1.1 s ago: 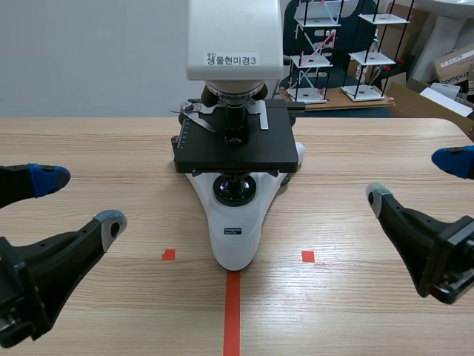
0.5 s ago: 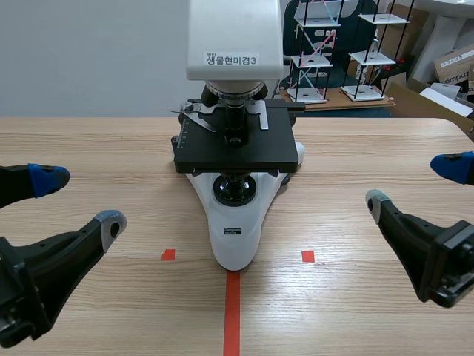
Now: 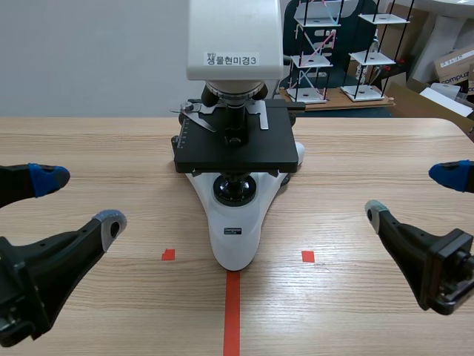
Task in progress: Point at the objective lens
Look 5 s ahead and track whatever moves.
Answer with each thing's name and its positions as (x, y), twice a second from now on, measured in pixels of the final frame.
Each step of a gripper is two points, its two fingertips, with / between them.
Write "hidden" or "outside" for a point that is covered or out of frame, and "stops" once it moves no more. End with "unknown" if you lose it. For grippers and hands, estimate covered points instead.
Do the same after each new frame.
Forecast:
left gripper: (68, 176)/(121, 217) (77, 182)/(110, 205) (115, 164)/(138, 180) (153, 146)/(167, 155) (188, 131)/(195, 134) (209, 126)/(216, 129) (225, 122)/(233, 125) stops

